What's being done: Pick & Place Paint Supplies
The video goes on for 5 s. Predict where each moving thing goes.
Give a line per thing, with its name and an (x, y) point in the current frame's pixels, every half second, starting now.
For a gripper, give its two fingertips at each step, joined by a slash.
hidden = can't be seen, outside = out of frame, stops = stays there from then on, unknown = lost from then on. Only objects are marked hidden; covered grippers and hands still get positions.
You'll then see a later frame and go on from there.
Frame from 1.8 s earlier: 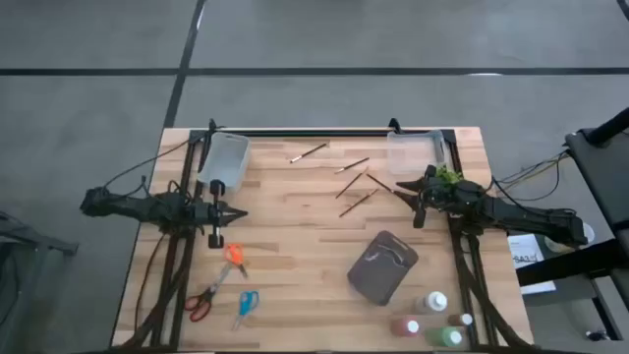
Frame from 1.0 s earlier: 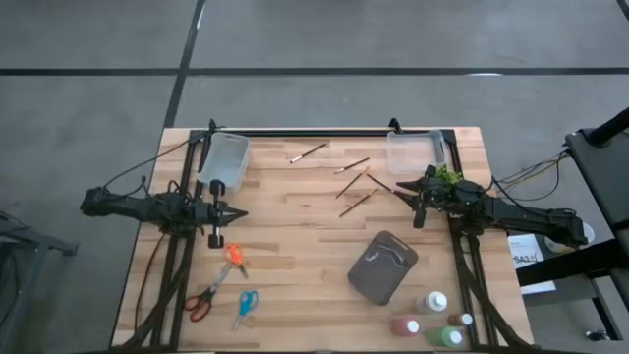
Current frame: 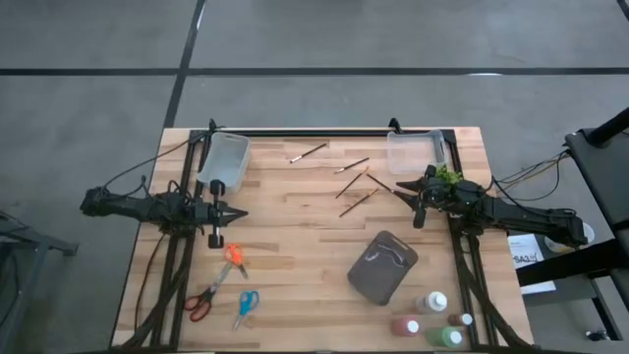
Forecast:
robot's right gripper: (393, 191)/(395, 184) (393, 191)/(395, 185) (394, 191)/(395, 185) (394, 191)/(395, 184) (393, 191)/(395, 184) (394, 191)/(395, 184) (396, 216)/(394, 209) (453, 192)/(451, 182) (464, 162)/(464, 150) (434, 154)/(432, 144) (414, 168)/(413, 158)

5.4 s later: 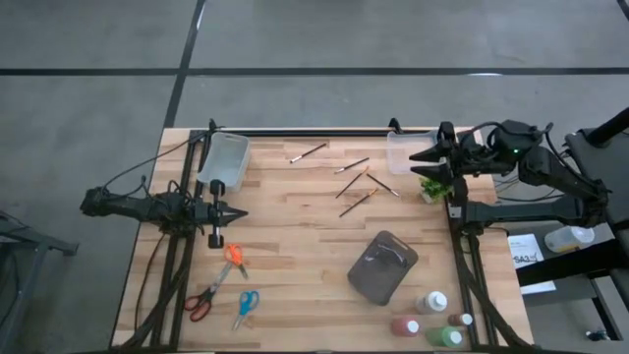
robot's right gripper: (410, 170)/(409, 160) (412, 169)/(410, 160) (407, 212)/(402, 203) (404, 276)/(398, 267) (409, 299)/(407, 288) (420, 306)/(422, 296) (419, 310)/(424, 303) (417, 318)/(423, 312) (411, 329)/(418, 322) (411, 335)/(418, 328) (408, 337)/(421, 323)

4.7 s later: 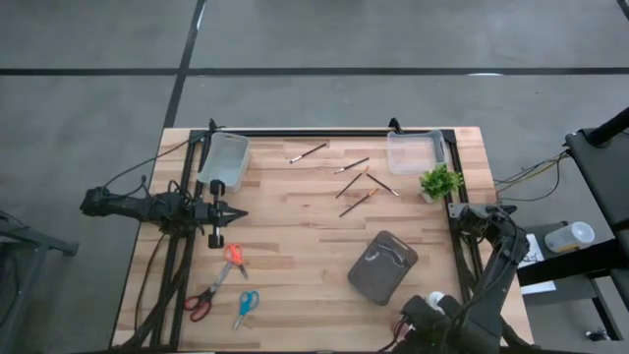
robot's right gripper: (411, 334)/(419, 327) (407, 337)/(423, 320) (406, 334)/(424, 316) (402, 334)/(420, 317) (401, 332)/(418, 316) (399, 335)/(416, 318) (399, 336)/(415, 319) (399, 337)/(415, 320) (400, 335)/(416, 318) stops

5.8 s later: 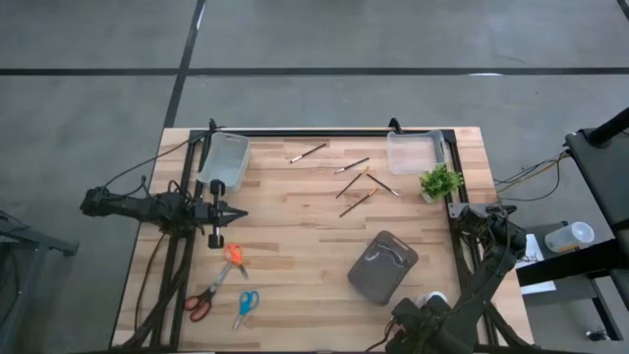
red paint bottle: (406, 326) (407, 322) (405, 303) (396, 277) hidden hidden hidden hidden hidden hidden hidden
robot's right gripper: (403, 331)/(413, 320) (405, 328)/(416, 316) (406, 305)/(415, 291) (398, 275)/(406, 261) (387, 255)/(395, 241) (385, 253)/(393, 240) (386, 247)/(393, 235) stops

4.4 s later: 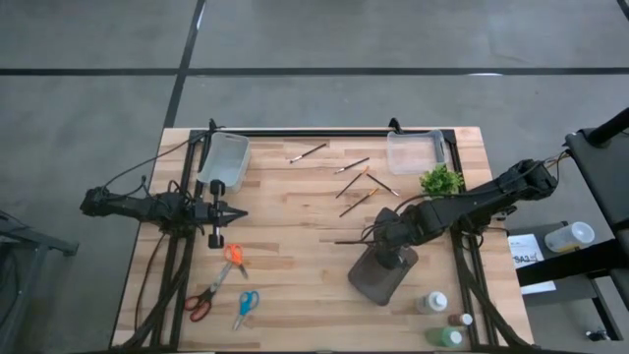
robot's right gripper: (384, 246)/(392, 235) (384, 246)/(393, 235) (383, 248)/(394, 234) (383, 248)/(394, 234) (382, 248)/(394, 234) (383, 253)/(394, 238) (391, 256)/(401, 240) (403, 279)/(412, 261) (416, 300)/(429, 282) (431, 320)/(443, 301) (435, 316)/(448, 298)

